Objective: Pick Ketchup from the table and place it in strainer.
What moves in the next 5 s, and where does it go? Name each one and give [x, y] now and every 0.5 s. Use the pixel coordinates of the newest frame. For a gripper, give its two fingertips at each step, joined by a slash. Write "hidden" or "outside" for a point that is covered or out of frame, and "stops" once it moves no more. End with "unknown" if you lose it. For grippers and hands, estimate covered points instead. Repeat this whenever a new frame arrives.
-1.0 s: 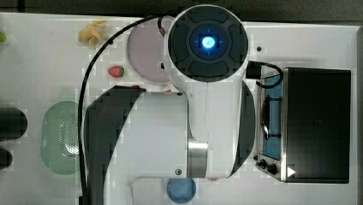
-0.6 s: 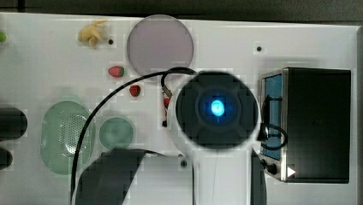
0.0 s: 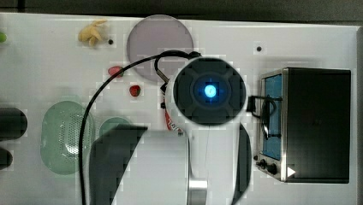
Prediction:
red ketchup bottle: [172, 114] hidden hidden [172, 114] [174, 114] [174, 110] [174, 113] [174, 113] [152, 108] [108, 122] [78, 127]
gripper: [203, 123]/[175, 97] [196, 111]/[165, 106] [194, 115]/[165, 118] [190, 119]/[164, 123] [187, 125]/[164, 128] [182, 123]/[166, 126] [184, 125]/[167, 128] [188, 131]/[168, 134] [160, 120]/[137, 123] [110, 139]/[89, 141] [71, 145]/[51, 146]

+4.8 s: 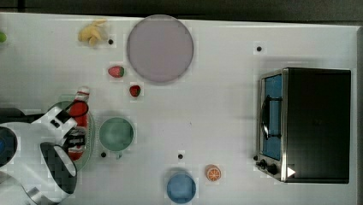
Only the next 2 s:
red ketchup bottle: [79, 125] [77, 130] [75, 134] stops
gripper: [78, 141]/[58, 143] [65, 148]/[44, 147] [71, 151]/[44, 149] [72, 140]/[44, 138] [107, 111]/[76, 100]

